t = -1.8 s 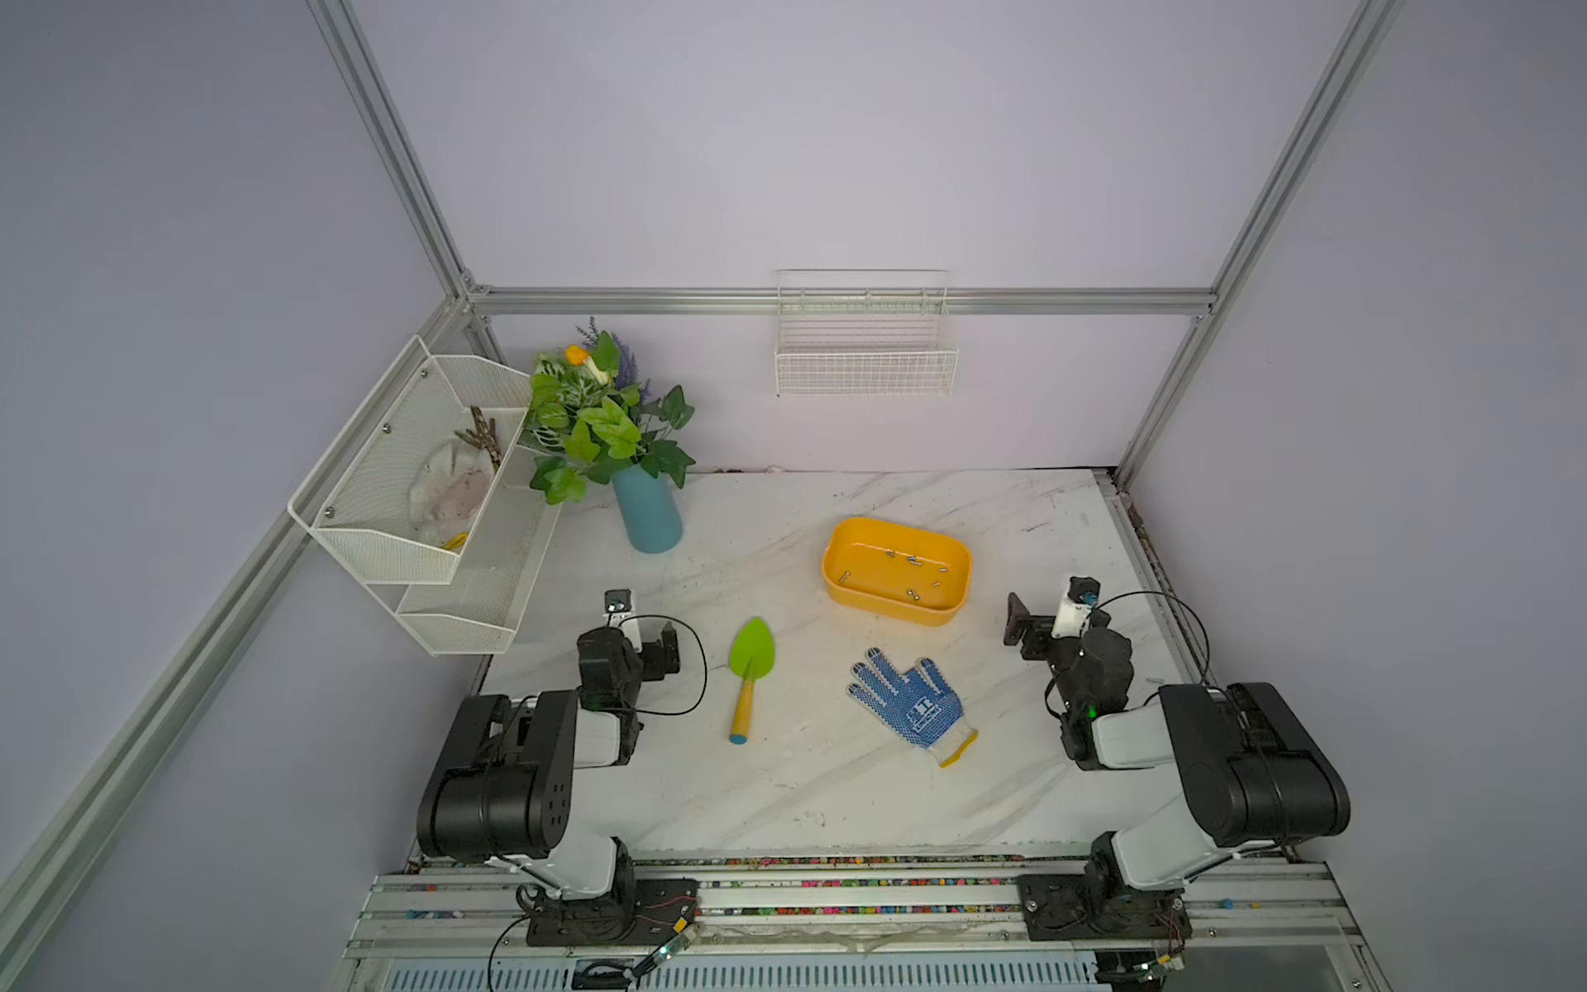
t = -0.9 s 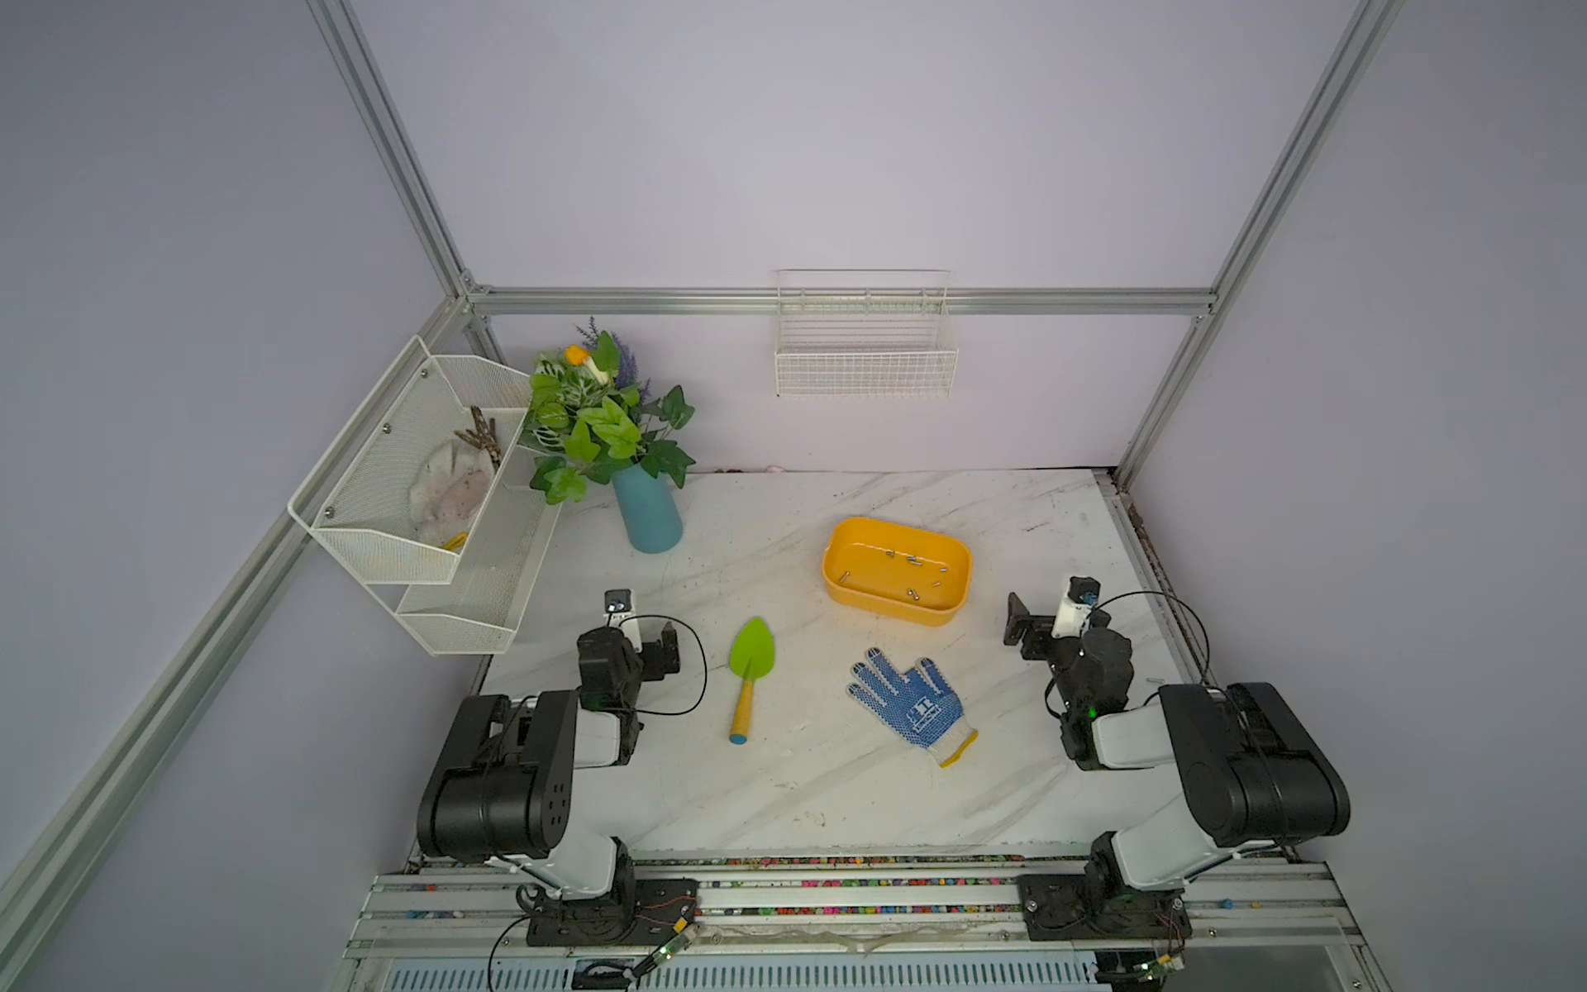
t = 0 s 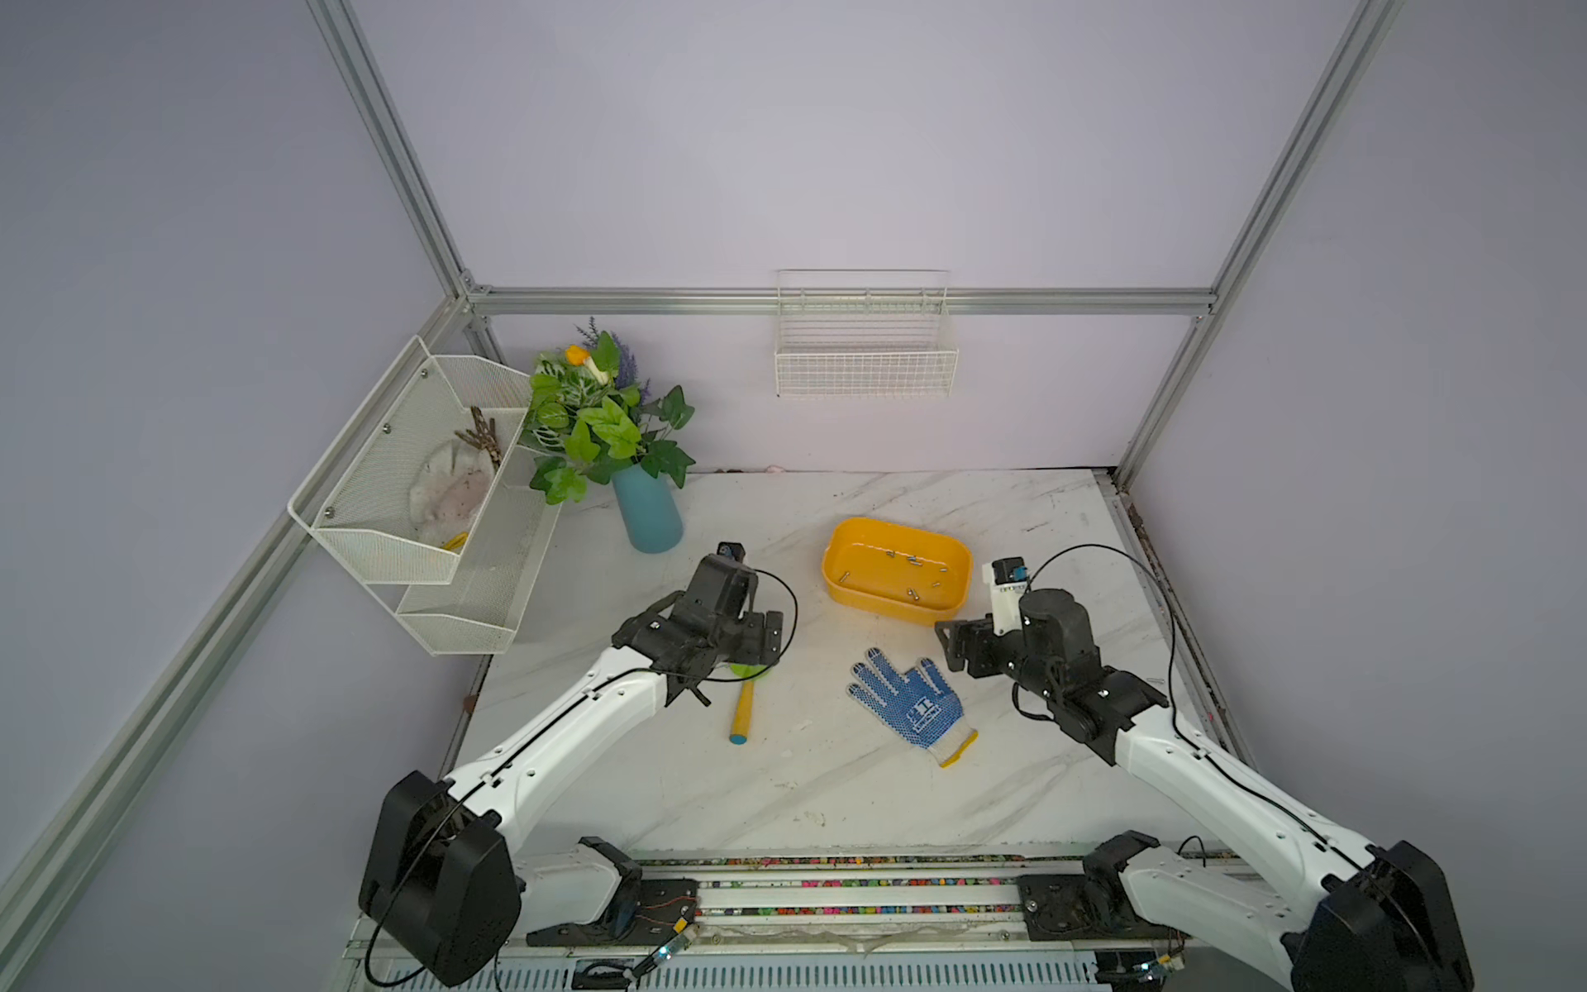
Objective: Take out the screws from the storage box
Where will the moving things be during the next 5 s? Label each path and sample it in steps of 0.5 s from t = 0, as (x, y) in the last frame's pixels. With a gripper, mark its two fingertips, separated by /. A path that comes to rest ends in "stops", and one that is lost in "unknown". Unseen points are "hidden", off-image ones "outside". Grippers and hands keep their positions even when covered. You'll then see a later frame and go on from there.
green trowel with yellow handle: (749, 675) (749, 675) (747, 677) (744, 677) (733, 673) (689, 644) (672, 631) stops
blue work glove: (915, 704) (915, 704) (915, 700) (939, 656) (1006, 585) (1053, 583) stops
yellow storage box: (895, 570) (895, 570) (895, 570) (895, 570) (895, 570) (895, 570) (895, 570) (895, 570) (895, 570) (897, 585) (885, 635)
small silver screw: (908, 558) (908, 558) (908, 558) (908, 558) (908, 558) (908, 558) (908, 558) (908, 558) (908, 558) (897, 573) (871, 622)
robot's left gripper: (710, 624)/(772, 629) (695, 700)/(754, 702) (702, 712)/(748, 714) (710, 714)/(735, 714) (723, 708)/(734, 707) (680, 673)/(691, 671) (663, 659)/(674, 657) (654, 659)/(673, 656) (653, 638)/(679, 634) (688, 627)/(714, 621) (729, 629)/(756, 621)
robot's right gripper: (938, 626)/(986, 620) (923, 706)/(961, 695) (933, 716)/(949, 712) (952, 664)/(954, 664) (1021, 583)/(1023, 584) (1063, 580)/(1065, 581) (1066, 572)/(1084, 579) (990, 549)/(1015, 556) (959, 578)/(982, 585) (961, 589)/(966, 590) (949, 631)/(953, 631)

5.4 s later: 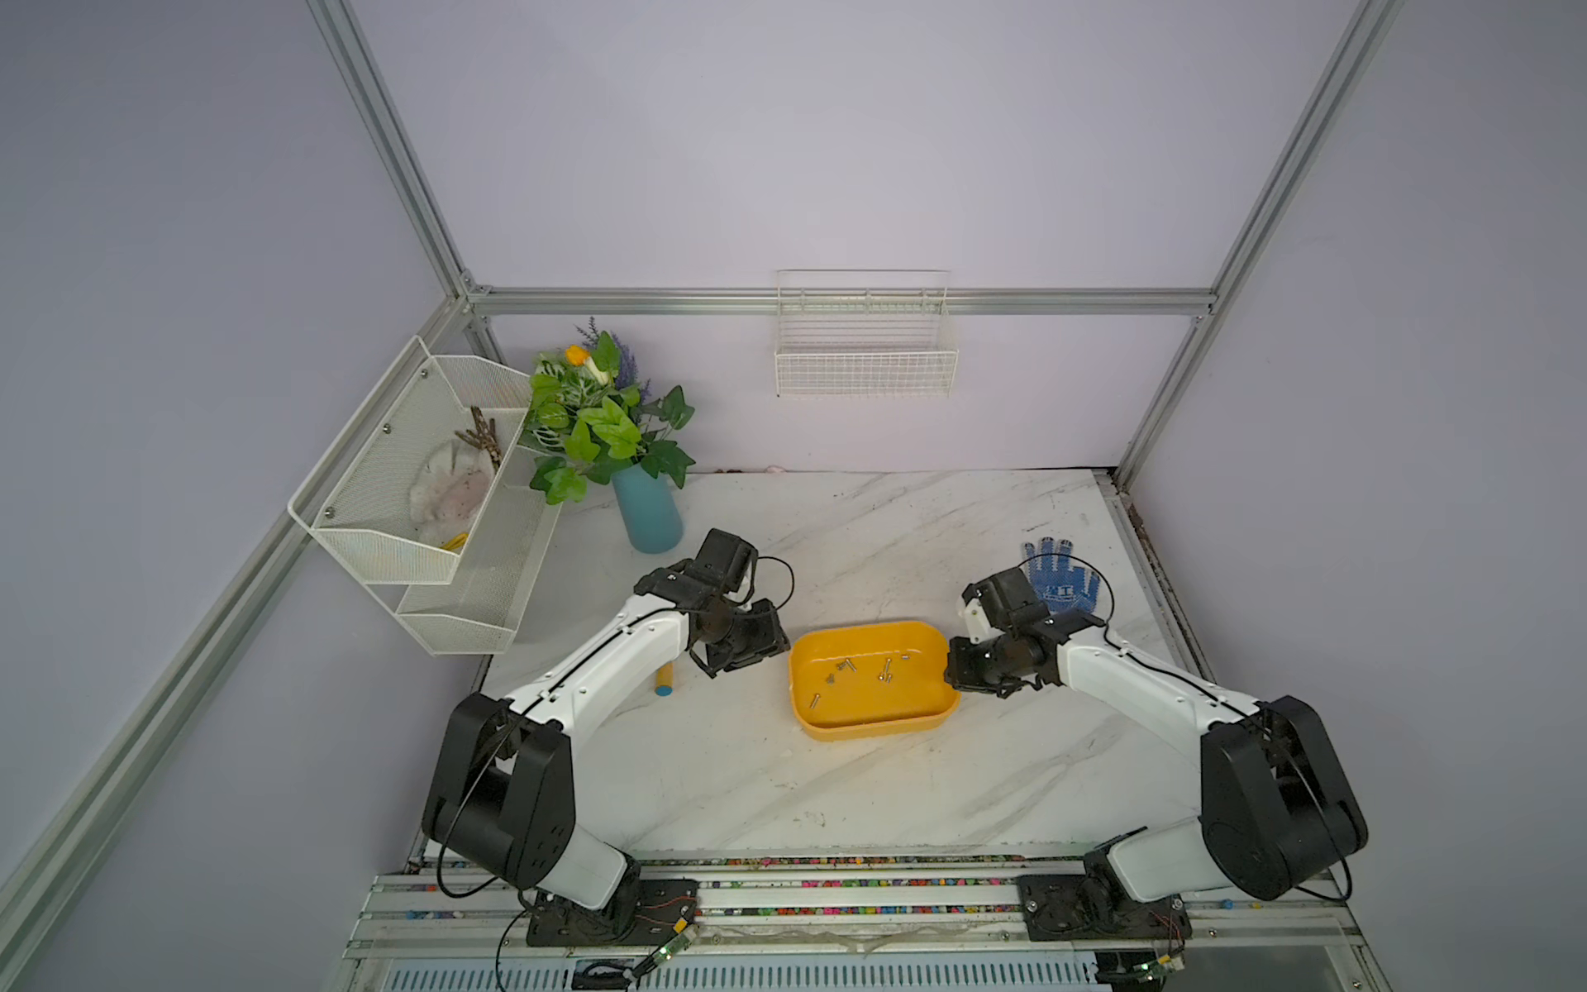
yellow storage box: (873, 680) (873, 680) (873, 680) (874, 679) (876, 677) (883, 689) (891, 720) (892, 729) (901, 719) (891, 733) (884, 749)
small silver screw: (848, 665) (847, 664) (846, 663) (846, 661) (846, 660) (863, 693) (898, 766) (902, 776) (902, 761) (884, 773) (880, 787)
robot's left gripper: (763, 656)/(789, 646) (787, 670)/(808, 661) (784, 706)/(810, 697) (793, 716)/(816, 707) (792, 728)/(818, 718) (814, 727)/(816, 726) (804, 746)/(806, 745) (807, 744)/(809, 743) (812, 740)/(815, 738) (802, 752)/(804, 751) (795, 763)/(798, 762)
robot's right gripper: (944, 677)/(950, 678) (935, 656)/(953, 658) (935, 643)/(954, 645) (936, 635)/(955, 637) (937, 634)/(954, 636) (939, 633)/(955, 635) (920, 664)/(935, 666) (905, 692)/(920, 692) (903, 705)/(918, 704) (908, 679)/(930, 673) (914, 700)/(933, 694)

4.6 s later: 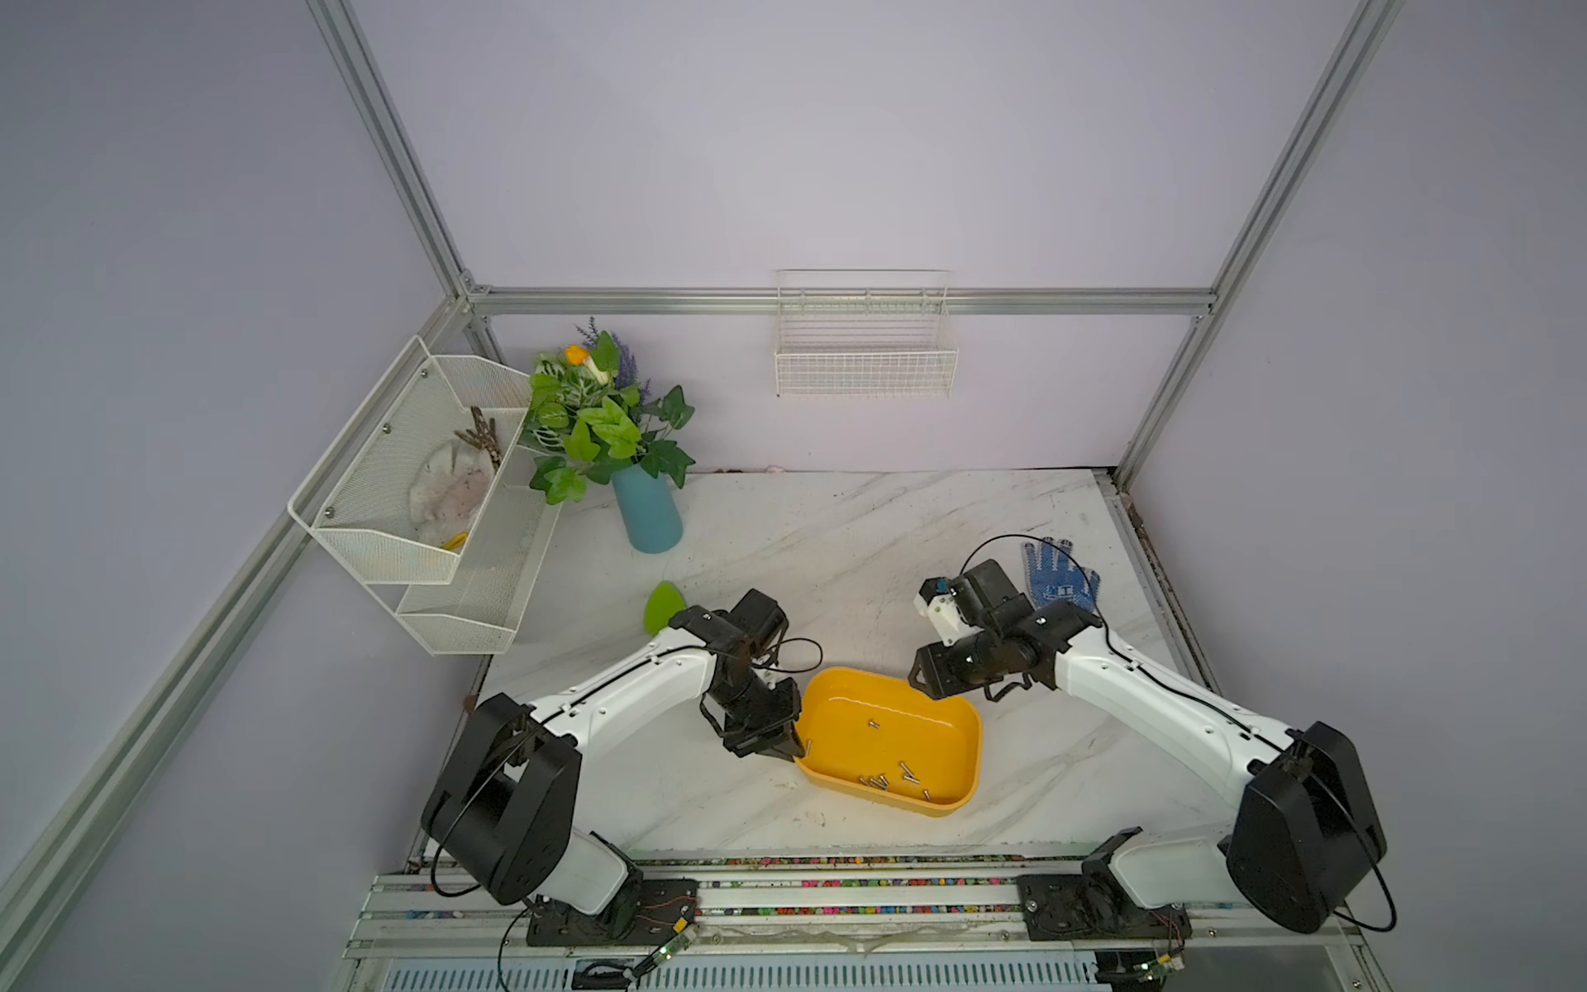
robot's left gripper: (798, 756)/(800, 755) (796, 764)/(798, 763) (802, 768)/(804, 766) (802, 771)/(804, 769) (779, 779)/(782, 778) (783, 782)/(792, 778) (761, 796)/(821, 768) (757, 771)/(814, 742) (749, 770)/(806, 740) stops
robot's right gripper: (909, 682)/(932, 676) (915, 712)/(932, 706) (915, 729)/(919, 727) (904, 742)/(910, 740) (888, 735)/(893, 732) (883, 719)/(893, 714) (877, 714)/(891, 706) (890, 749)/(909, 740) (886, 759)/(904, 752) (878, 751)/(890, 746) (873, 733)/(889, 724)

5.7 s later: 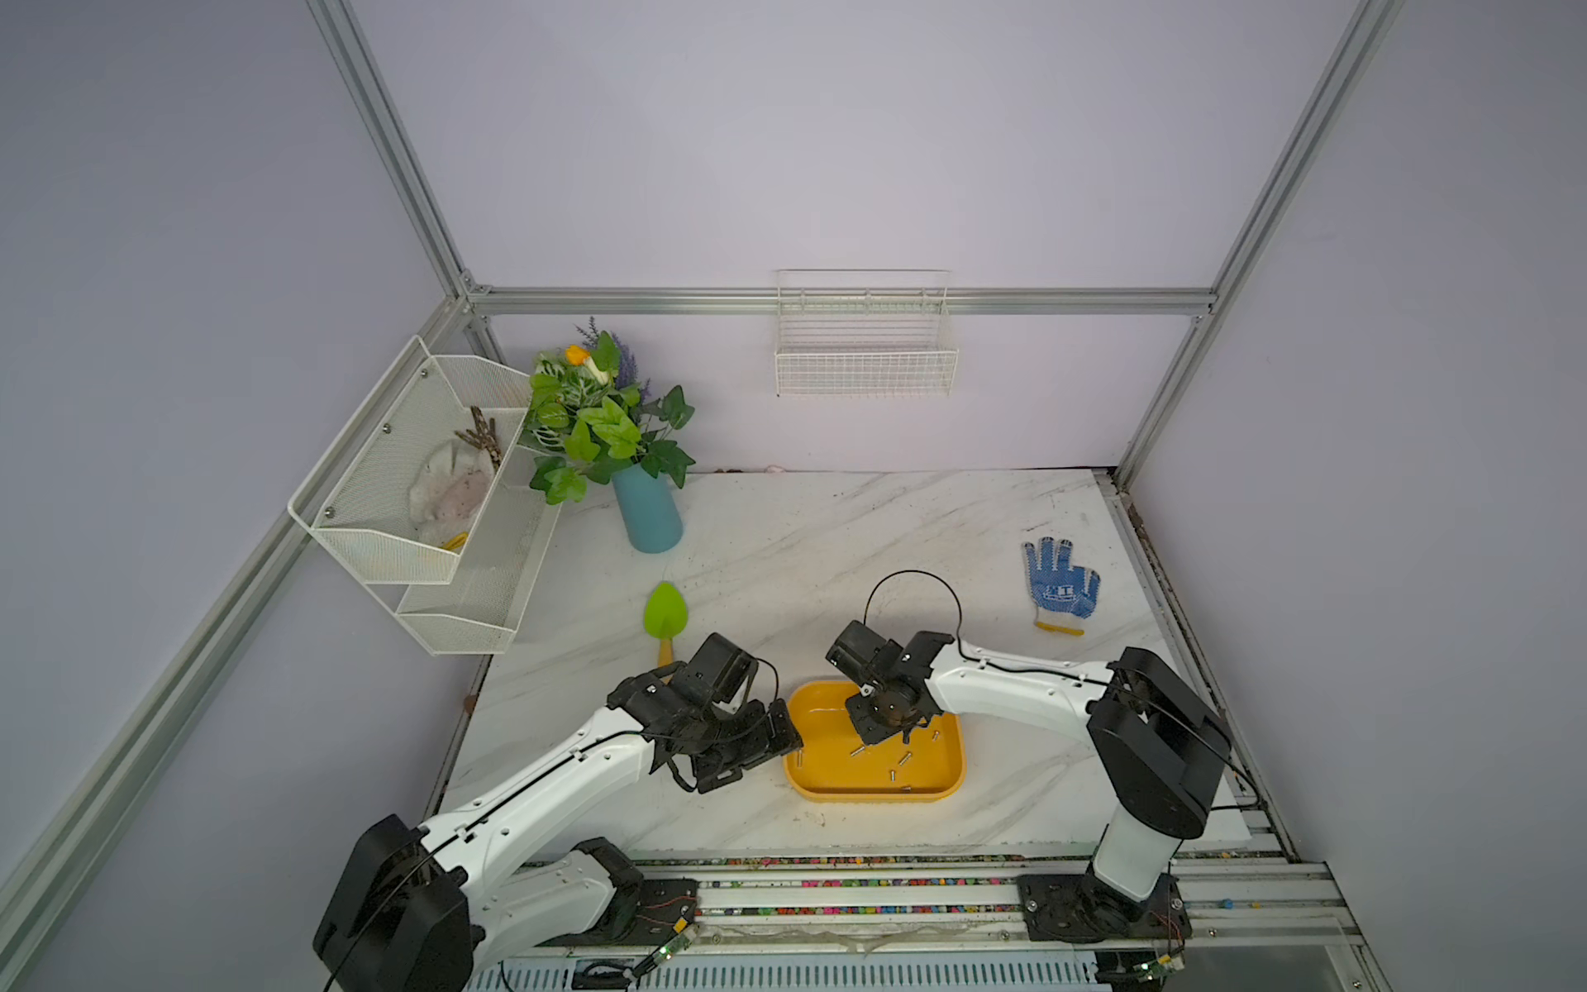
robot's right gripper: (867, 726)/(883, 717) (868, 731)/(883, 723) (863, 727)/(877, 719) (860, 726)/(874, 718) (858, 720)/(864, 716) (861, 716)/(866, 714) (863, 684)/(868, 682) (894, 632)/(899, 631) (915, 644)/(920, 643) (910, 649)/(923, 645) (907, 630)/(924, 625)

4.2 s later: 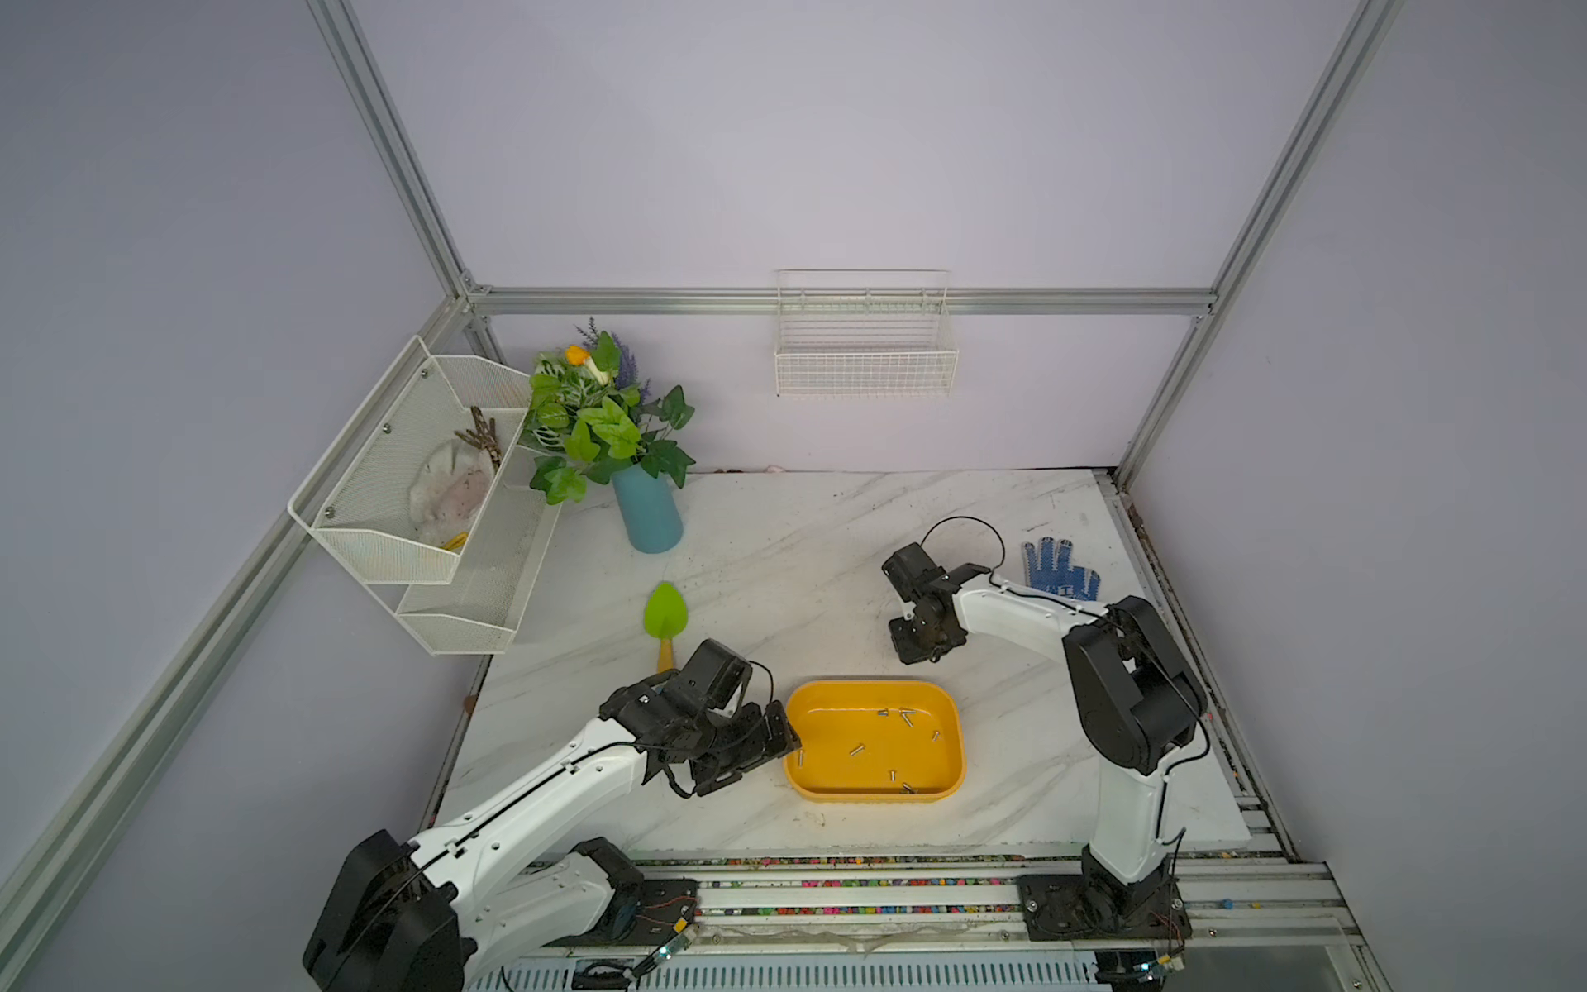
robot's left gripper: (742, 773)/(797, 743) (742, 771)/(797, 741) (754, 720)/(808, 700) (803, 658)/(845, 651) (819, 645)/(856, 640) (808, 665)/(845, 657) (803, 670)/(840, 662) (801, 673)/(839, 665) stops
robot's right gripper: (915, 649)/(919, 648) (908, 639)/(926, 634) (889, 673)/(903, 666) (899, 731)/(912, 725) (898, 735)/(914, 728) (892, 727)/(907, 720) (897, 720)/(901, 719) (894, 692)/(895, 691) (886, 713)/(897, 706) (879, 720)/(894, 709) (875, 720)/(890, 709)

